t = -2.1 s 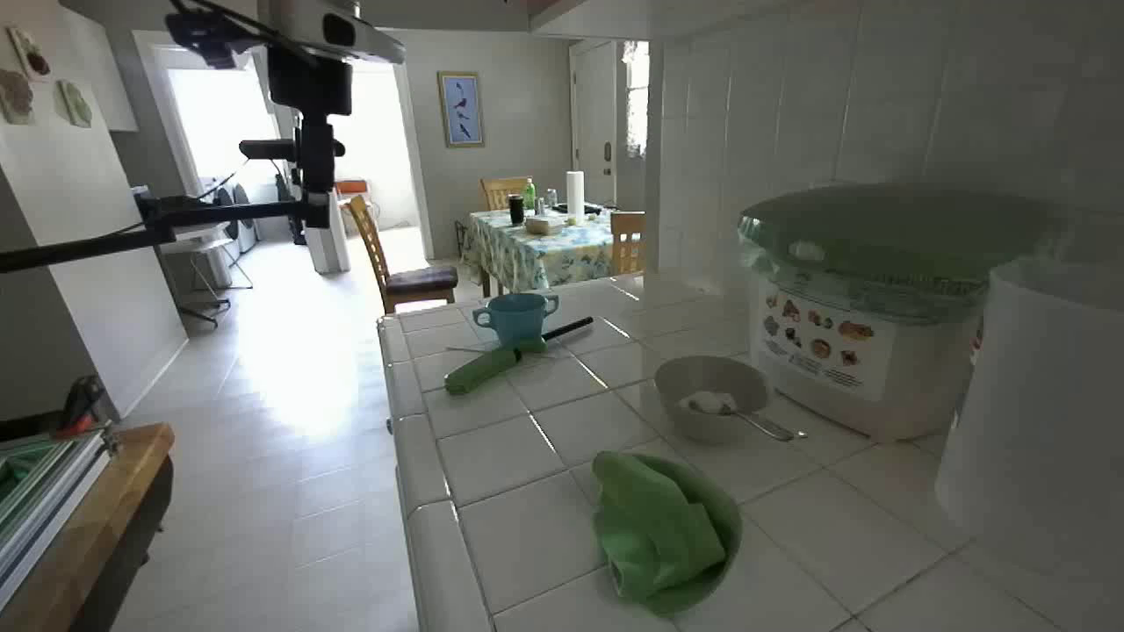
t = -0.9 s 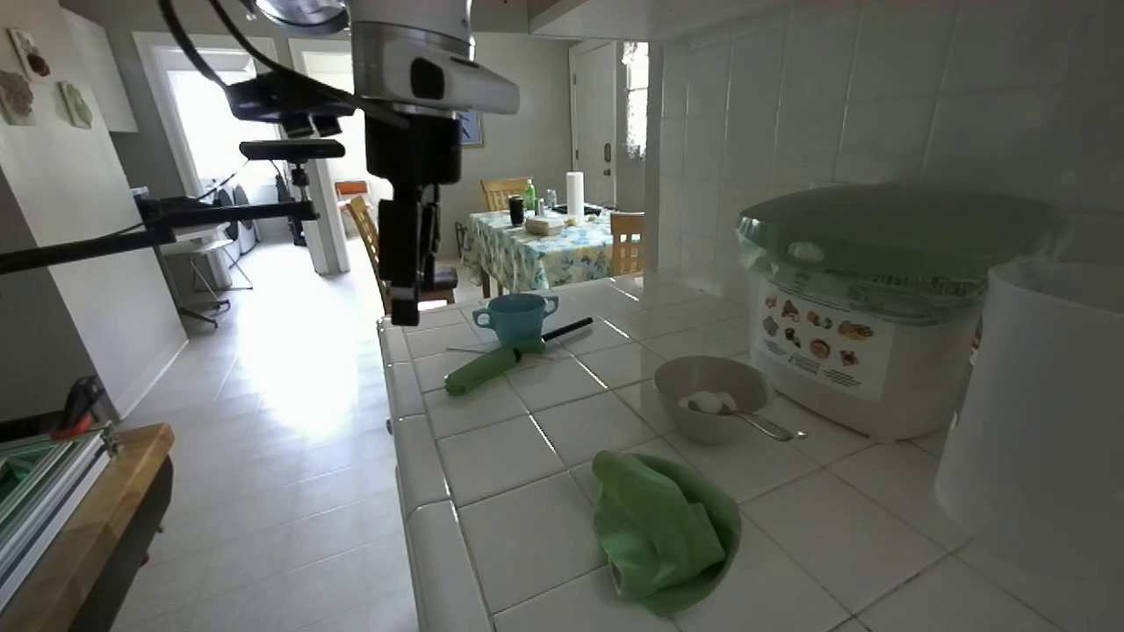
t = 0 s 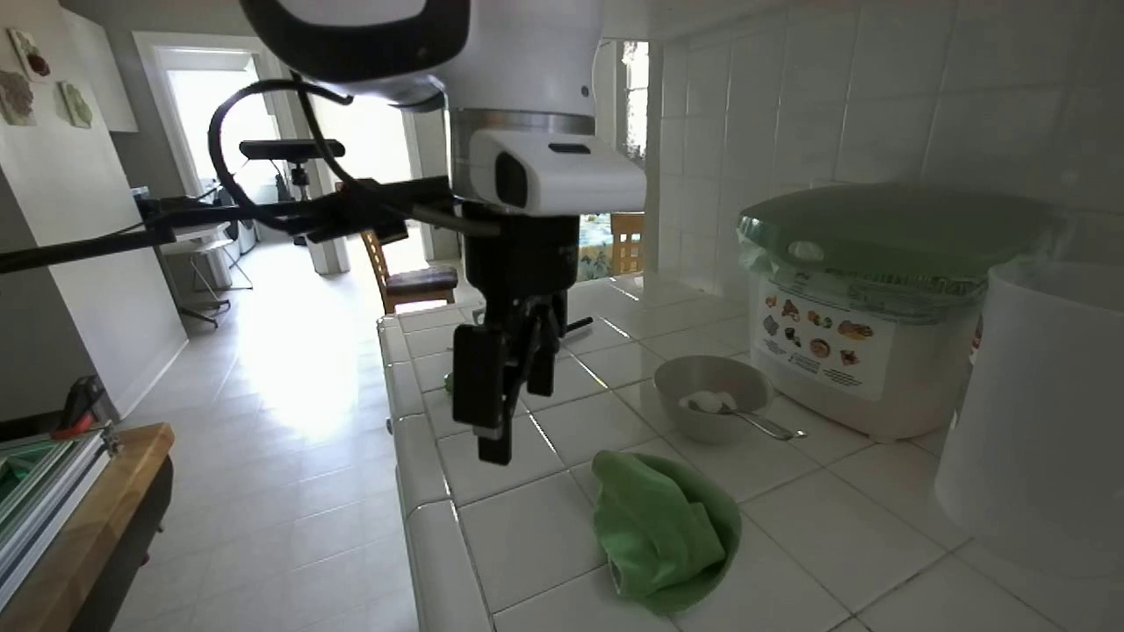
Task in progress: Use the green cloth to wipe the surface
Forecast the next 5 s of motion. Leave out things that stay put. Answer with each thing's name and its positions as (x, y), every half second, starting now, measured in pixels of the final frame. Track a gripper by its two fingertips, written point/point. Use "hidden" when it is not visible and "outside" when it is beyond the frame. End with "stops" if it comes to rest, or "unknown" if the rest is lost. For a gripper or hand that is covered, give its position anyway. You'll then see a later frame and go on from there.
green cloth: (664, 530) (664, 530) (664, 530) (666, 530) (666, 528) (640, 494) (585, 425) (529, 356) (540, 328) (584, 319) (617, 314)
gripper: (498, 461)/(538, 399) (513, 557)/(572, 477) (569, 564)/(629, 478) (611, 535)/(656, 458) (636, 514)/(659, 470) (638, 474)/(640, 470) (502, 422)/(505, 418) (483, 309)/(485, 306) (530, 248)/(531, 246) (598, 243)/(597, 242) (610, 295)/(609, 293)

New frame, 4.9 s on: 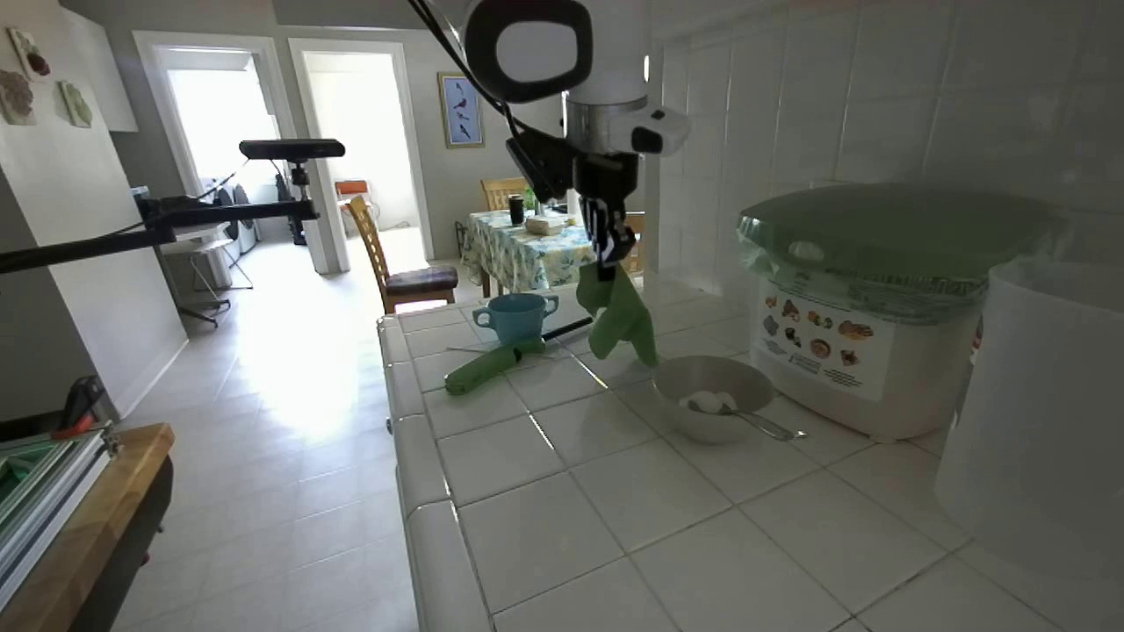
green cloth: (616, 312) (617, 317) (618, 321) (621, 325) (633, 327) (646, 329) (654, 331) (655, 333) (657, 335) (646, 332) (625, 325)
compost bin with green lid: (887, 302) (887, 302) (887, 302) (887, 302) (887, 302) (887, 302) (889, 303) (895, 304) (901, 305) (911, 309) (911, 309)
translucent plastic pitcher: (1047, 418) (1047, 418) (1047, 418) (1047, 418) (1047, 418) (1047, 418) (1049, 419) (1054, 422) (1059, 425) (1070, 432) (1070, 432)
gripper: (606, 280)/(605, 278) (616, 300)/(615, 298) (607, 294)/(606, 292) (608, 294)/(606, 292) (611, 320)/(610, 318) (631, 333)/(630, 331) (641, 309)/(639, 308) (615, 315)/(614, 313) (650, 337)/(648, 336) (626, 332)/(625, 330) (602, 318)/(600, 317)

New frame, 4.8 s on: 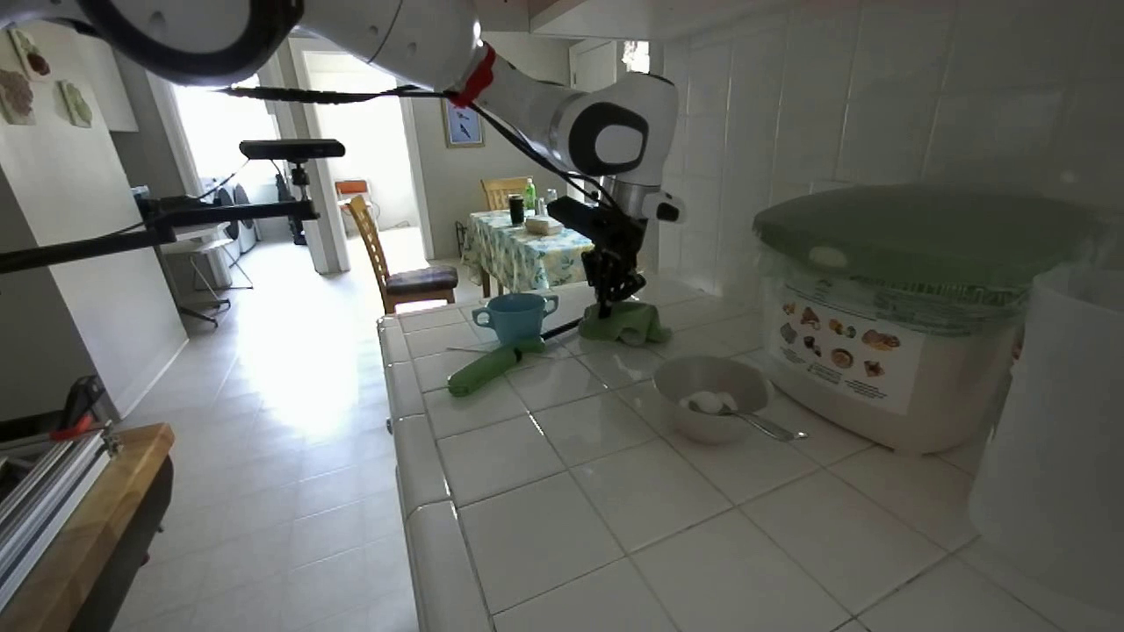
green cloth: (623, 323) (628, 328) (632, 332) (636, 337) (639, 337) (642, 333) (644, 331) (640, 338) (627, 346) (620, 348) (637, 338)
gripper: (603, 319)/(601, 318) (618, 330)/(616, 329) (598, 343)/(597, 342) (611, 347)/(609, 346) (640, 335)/(638, 334) (649, 332)/(647, 331) (626, 341)/(624, 340) (629, 342)/(627, 341) (615, 356)/(613, 354) (608, 357)/(606, 356) (626, 341)/(624, 340)

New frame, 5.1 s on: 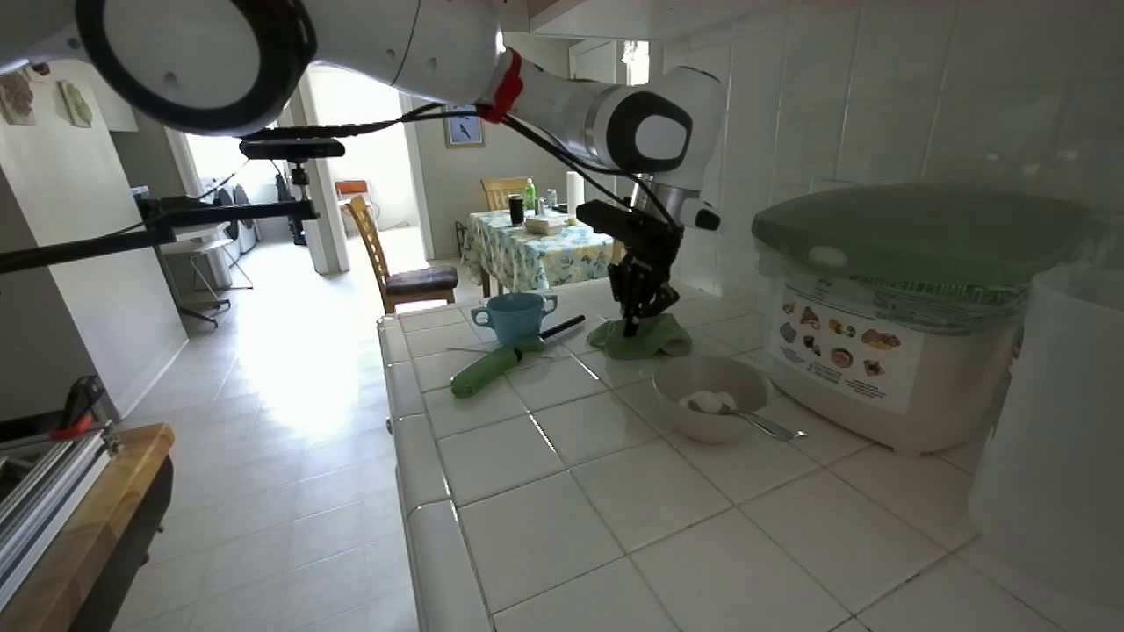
green cloth: (639, 337) (645, 333) (648, 332) (644, 330) (632, 328) (619, 336) (605, 345) (585, 375) (569, 386) (579, 382) (594, 375)
gripper: (629, 338)/(627, 337) (634, 345)/(632, 344) (638, 342)/(636, 341) (632, 342)/(630, 341) (618, 340)/(616, 339) (610, 341)/(608, 340) (595, 356)/(593, 354) (576, 386)/(574, 384) (550, 401)/(548, 399) (561, 396)/(559, 395) (592, 386)/(584, 381)

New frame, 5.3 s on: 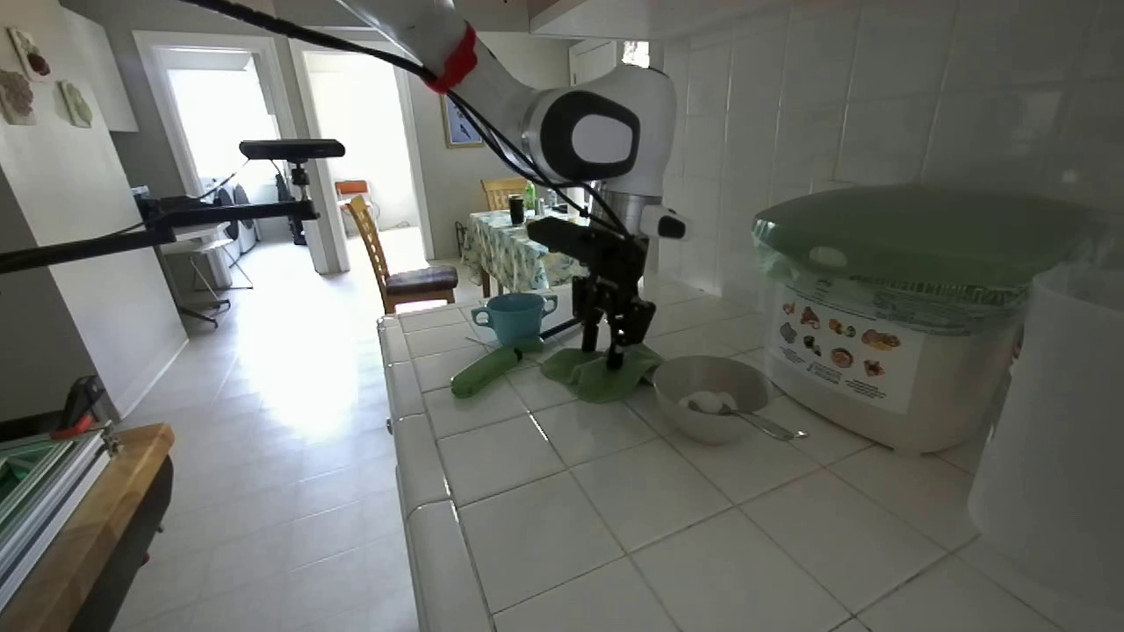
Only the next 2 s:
gripper: (614, 370)/(590, 356) (621, 333)/(579, 313) (597, 315)/(552, 299) (584, 266)/(534, 260) (538, 228)/(494, 207)

